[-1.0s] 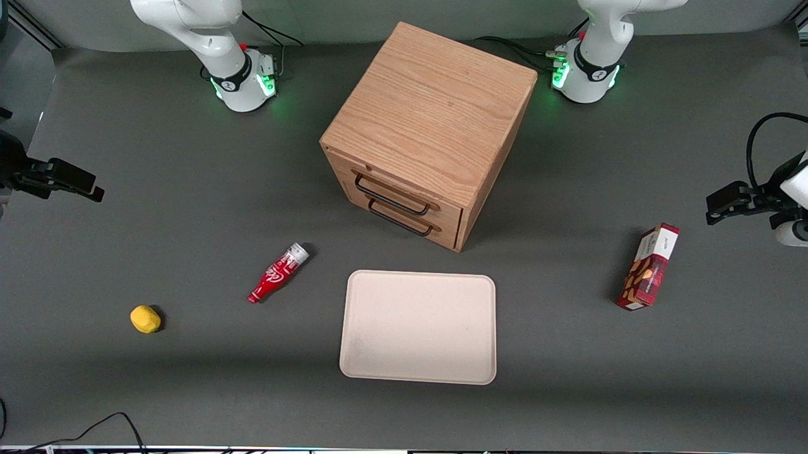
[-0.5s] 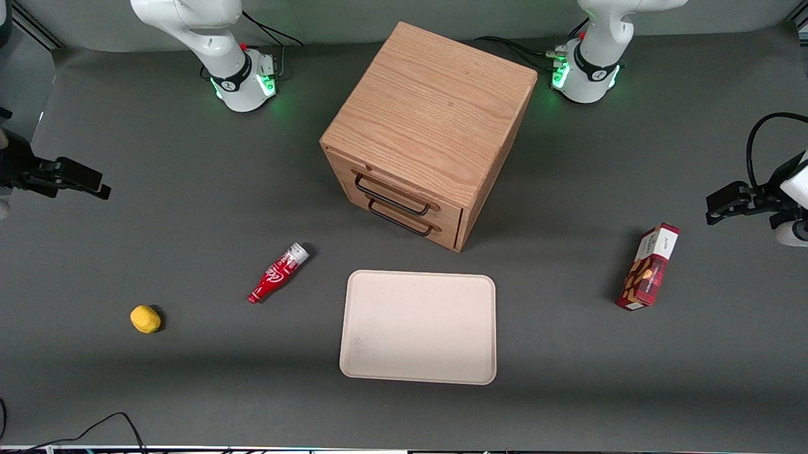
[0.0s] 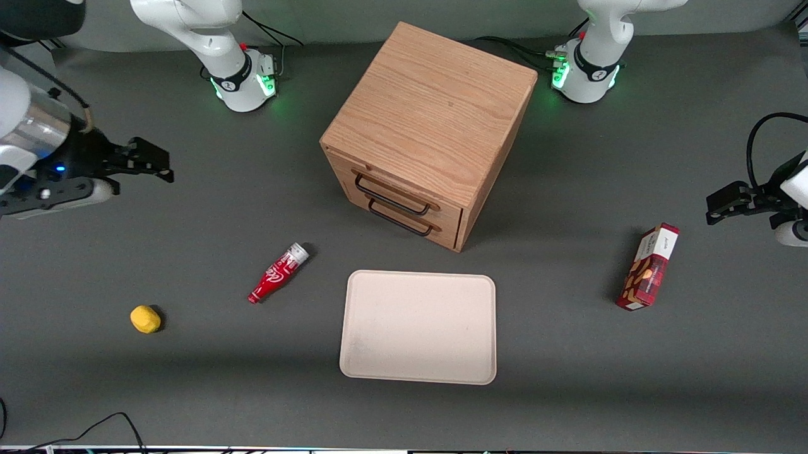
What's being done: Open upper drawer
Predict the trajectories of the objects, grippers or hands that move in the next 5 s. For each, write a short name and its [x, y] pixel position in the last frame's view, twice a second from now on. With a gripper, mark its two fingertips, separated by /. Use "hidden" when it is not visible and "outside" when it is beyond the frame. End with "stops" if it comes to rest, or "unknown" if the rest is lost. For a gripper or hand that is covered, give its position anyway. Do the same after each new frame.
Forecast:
upper wooden drawer: [419, 151] [419, 151] [419, 151] [419, 151] [419, 151] [419, 151] [419, 151] [419, 151] [417, 156] [407, 173] [391, 202]
gripper: [121, 190]/[171, 179] [195, 184]/[236, 152] [280, 190]/[311, 152] [327, 218]/[353, 180] [356, 227]/[379, 190] [370, 226]/[391, 189] [372, 227]/[391, 191] [376, 235]/[395, 199] [371, 243]/[390, 207] [360, 262]/[380, 226] [342, 294]/[365, 259]

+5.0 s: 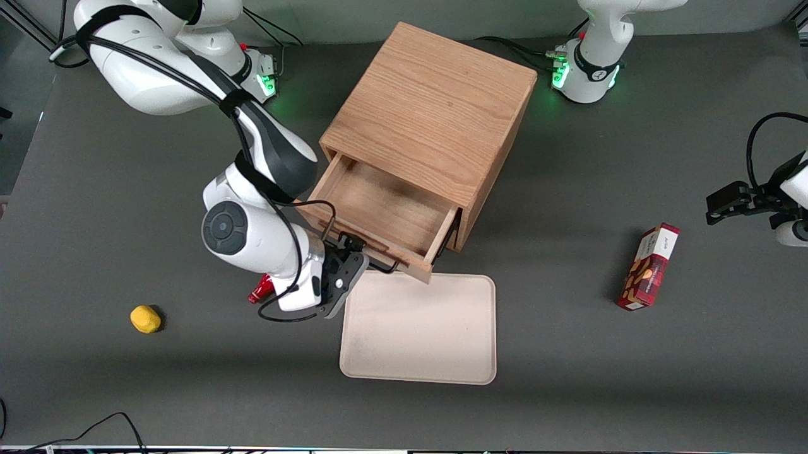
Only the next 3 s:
upper wooden drawer: [391, 202] [377, 226] stops
gripper: [342, 294]/[365, 259] [315, 315]/[342, 280] [313, 310]/[340, 274] [243, 258]/[284, 223] [121, 203]/[173, 185] [52, 171]/[104, 167] [36, 178]/[89, 175]

